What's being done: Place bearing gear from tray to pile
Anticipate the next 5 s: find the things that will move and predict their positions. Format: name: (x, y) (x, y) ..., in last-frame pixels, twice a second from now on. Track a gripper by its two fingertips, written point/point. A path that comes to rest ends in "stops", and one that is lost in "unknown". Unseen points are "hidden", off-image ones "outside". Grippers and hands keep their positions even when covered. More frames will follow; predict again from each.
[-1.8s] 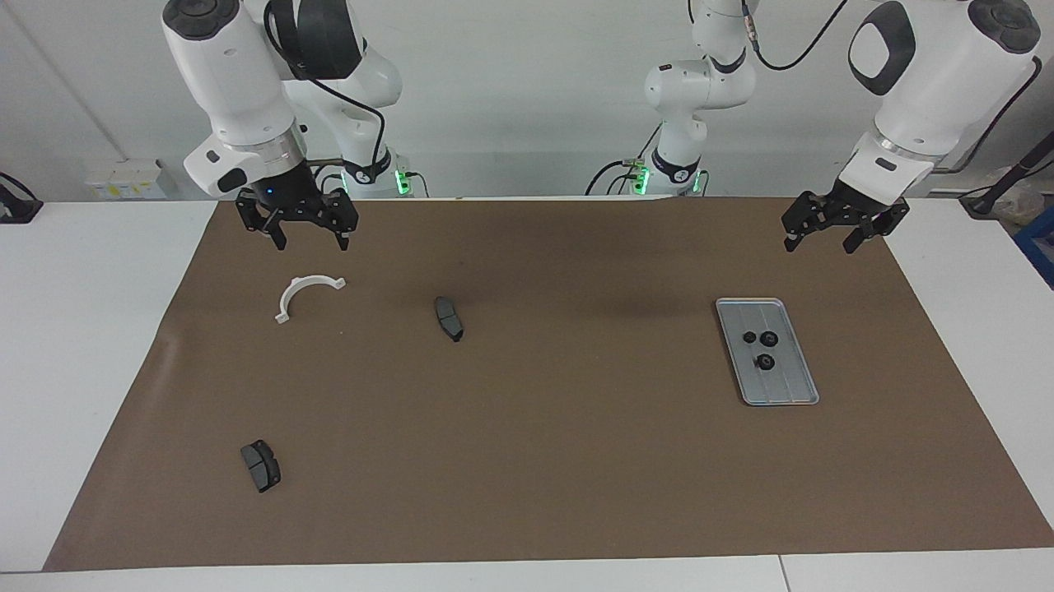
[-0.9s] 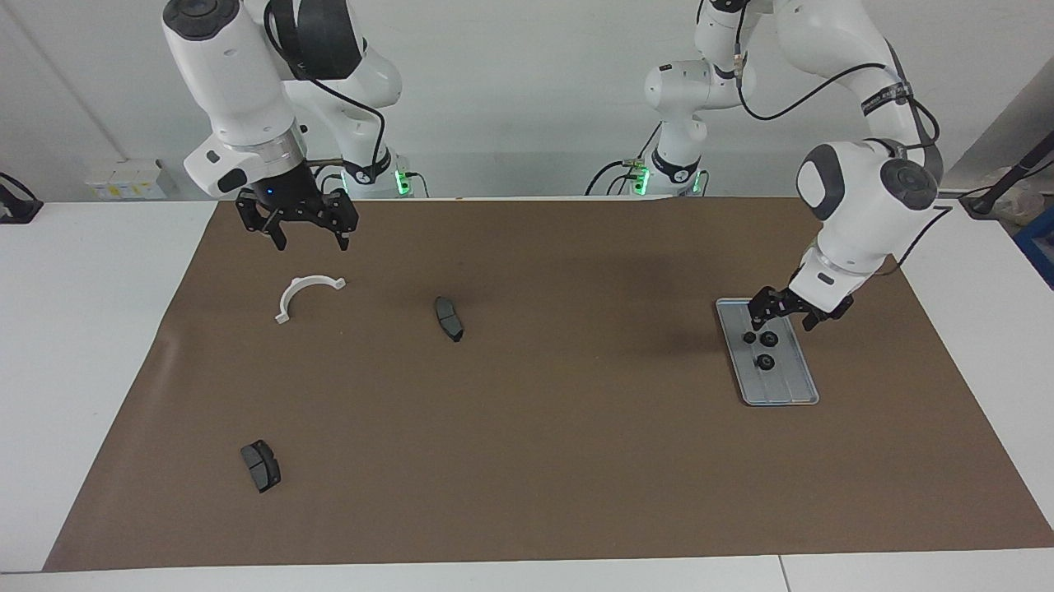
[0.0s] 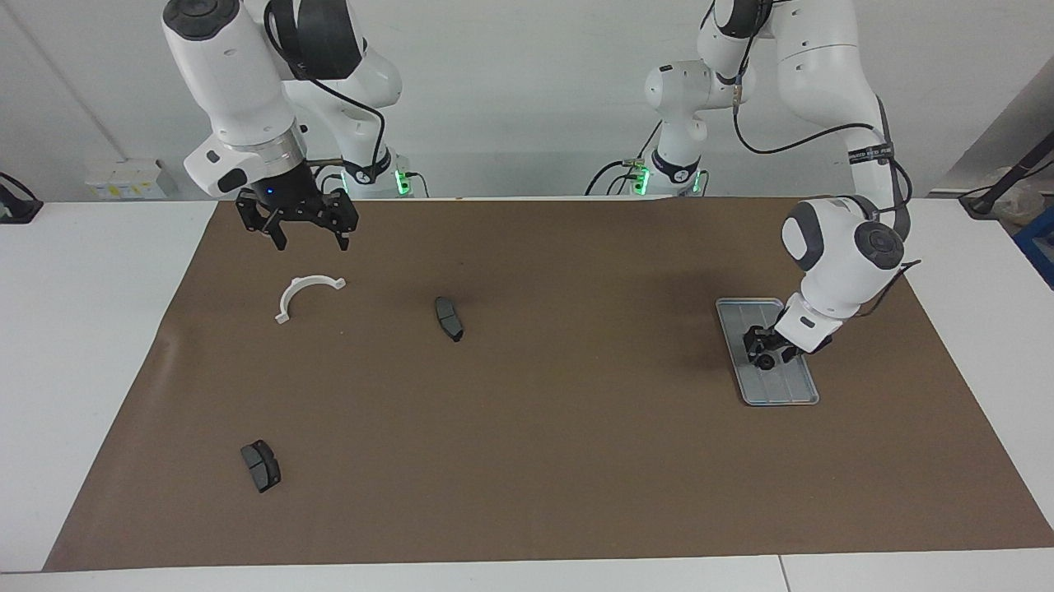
black bearing gear: (764, 362) (764, 362) (762, 364) (761, 365) (734, 366) (660, 363) (571, 349) stops
robot's left gripper: (754, 359)/(786, 359) (755, 369)/(783, 369) (759, 371)/(780, 370) (760, 371)/(776, 371) (758, 374)/(774, 373) (641, 366)/(657, 362) (571, 353)/(586, 350) (559, 360)/(576, 357) (608, 368)/(643, 357) (743, 353)/(776, 347) (756, 334)/(785, 332)
robot's right gripper: (284, 246)/(342, 246) (284, 246)/(342, 246) (284, 246)/(342, 246) (284, 246)/(342, 246) (284, 246)/(342, 246) (284, 246)/(342, 246) (284, 246)/(342, 246) (284, 246)/(342, 246) (283, 248)/(341, 248) (319, 258)/(377, 255) (445, 288)/(497, 281)

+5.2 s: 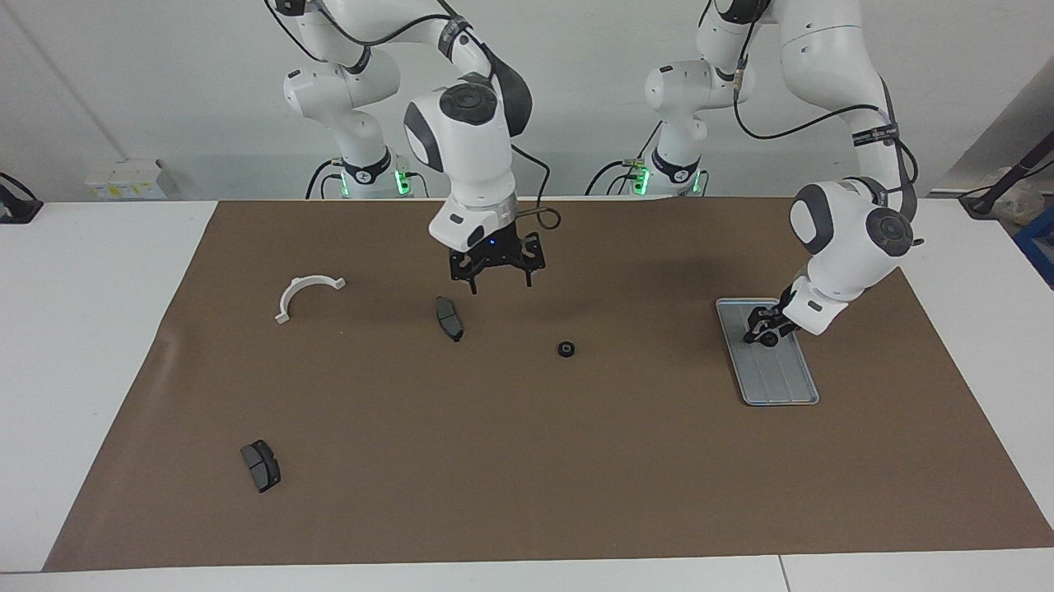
black bearing gear: (567, 349) (567, 349) (567, 349) (567, 349) (567, 349) (565, 350) (504, 367) (398, 362) (320, 359) (291, 365) (300, 370)
black bearing gear: (769, 339) (769, 339) (769, 339) (767, 339) (766, 339) (766, 344) (693, 345) (592, 337) (554, 336) stops
robot's left gripper: (755, 336)/(783, 334) (767, 339)/(791, 336) (763, 342)/(786, 340) (761, 342)/(780, 340) (764, 343)/(779, 341) (768, 353)/(784, 351) (703, 354)/(719, 349) (569, 340)/(584, 336) (544, 337)/(562, 333) (540, 338)/(574, 330) (644, 363)/(675, 352)
robot's right gripper: (471, 291)/(522, 284) (544, 313)/(590, 311) (557, 346)/(594, 344) (553, 348)/(587, 347) (553, 349)/(582, 348) (557, 350)/(573, 350) (507, 367)/(525, 366) (384, 364)/(402, 363) (304, 354)/(322, 353) (281, 364)/(299, 363) (281, 364)/(329, 360)

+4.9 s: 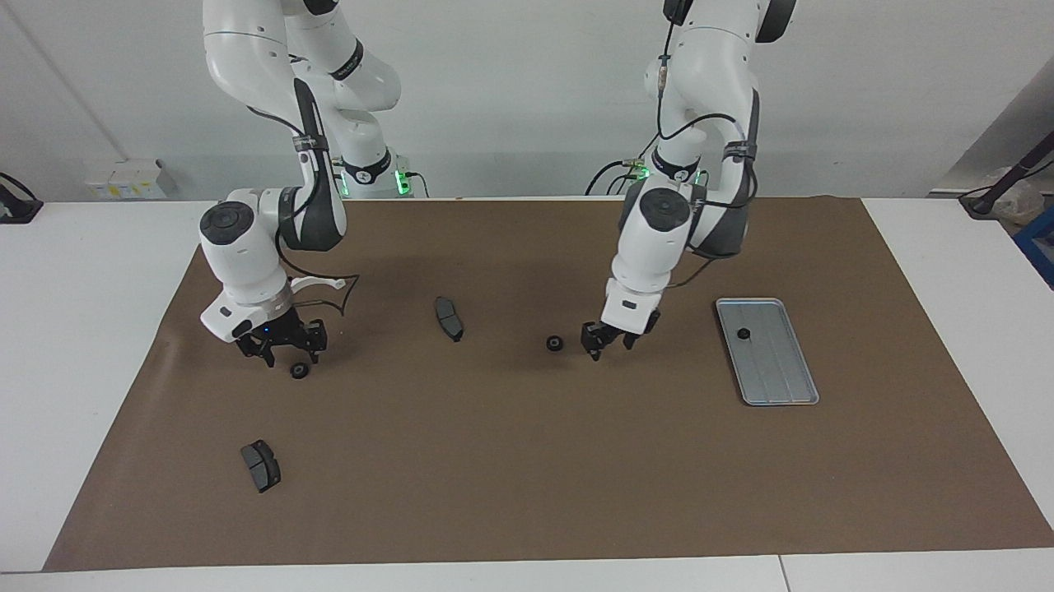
black bearing gear: (555, 344) (555, 344) (555, 344) (555, 344) (555, 344) (552, 344) (505, 343) (441, 342) (392, 339) (373, 336) (374, 335)
small black bearing gear: (743, 334) hidden (743, 334) (743, 334) (743, 334) (742, 334) (741, 334) (741, 335) (731, 343) (656, 339) (565, 331)
robot's left gripper: (608, 361)/(638, 350) (705, 357)/(737, 350) (742, 350)/(771, 346) (743, 340)/(767, 337) (739, 340)/(761, 337) (738, 339)/(756, 337) (740, 339)/(753, 337) (741, 339)/(752, 338) (754, 351)/(765, 349) (643, 344)/(654, 341) (562, 334)/(573, 331)
robot's right gripper: (273, 364)/(315, 360) (381, 352)/(429, 355) (492, 351)/(536, 360) (529, 346)/(569, 354) (534, 345)/(567, 352) (541, 347)/(557, 350) (521, 352)/(537, 356) (423, 349)/(440, 351) (379, 342)/(396, 342) (347, 340)/(387, 338) (340, 349)/(388, 346)

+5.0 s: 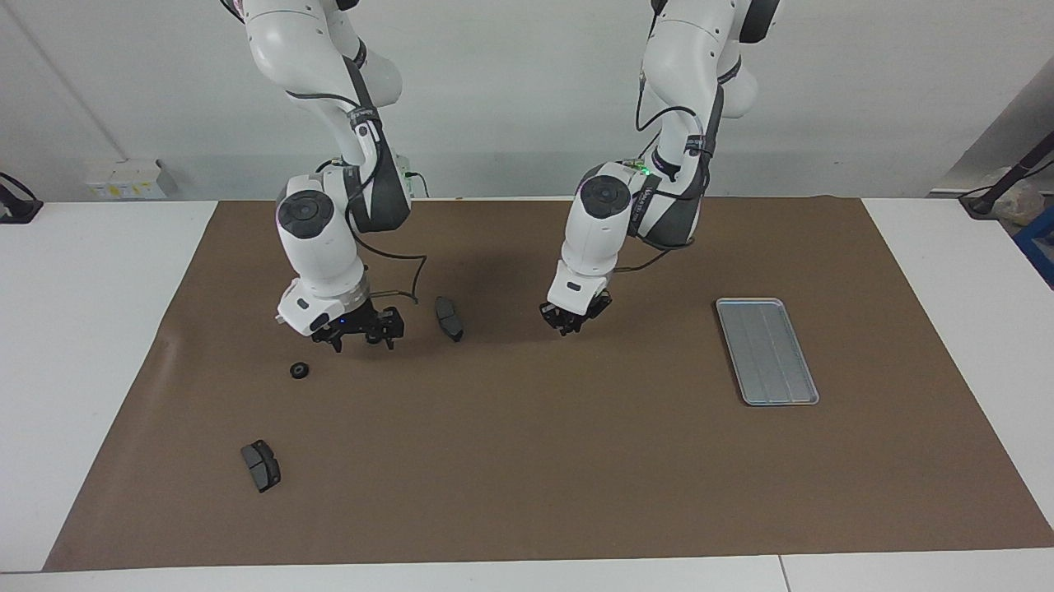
small black bearing gear: (563, 331) (557, 342) (557, 342) (557, 342) (557, 342) (557, 342) (547, 352) (478, 387) (394, 411) (364, 420) (362, 421)
robot's left gripper: (561, 334)/(573, 331) (567, 345)/(595, 336) (736, 324)/(766, 314) (786, 261)/(820, 255) (776, 227)/(832, 228) (784, 235)/(840, 235) (791, 249)/(849, 250) stops
robot's right gripper: (340, 349)/(388, 347) (347, 359)/(397, 359) (450, 345)/(498, 350) (530, 338)/(573, 345) (540, 344)/(574, 349) (545, 346)/(564, 349) (544, 352)/(556, 354) (471, 391)/(483, 392) (376, 418)/(389, 418) (336, 423)/(368, 424) (310, 389)/(364, 391)

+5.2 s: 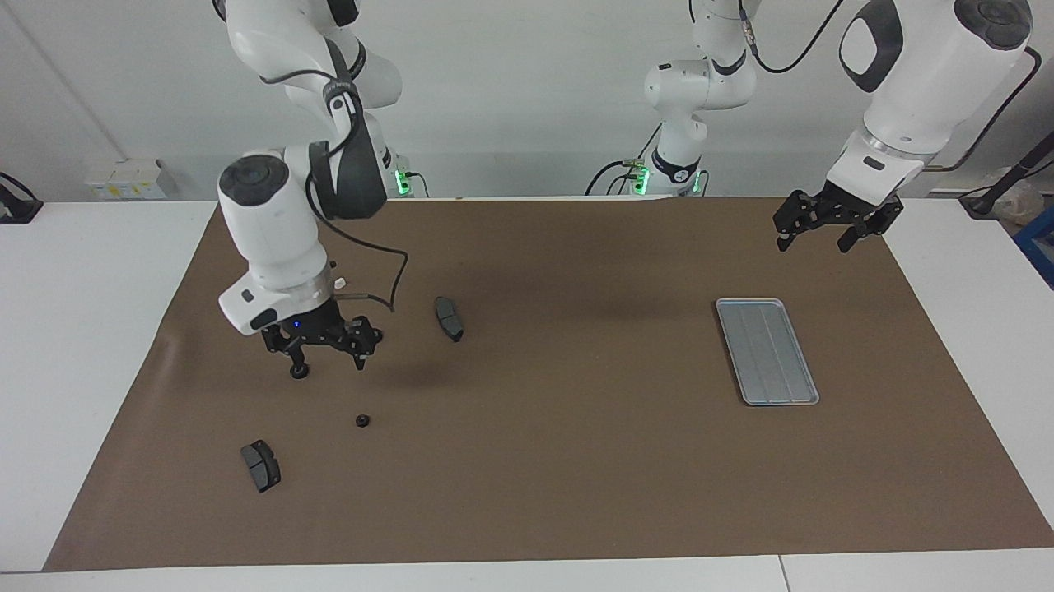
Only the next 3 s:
robot's right gripper: (299, 358)/(356, 361) (278, 262)/(339, 265) (270, 226)/(330, 231) stops

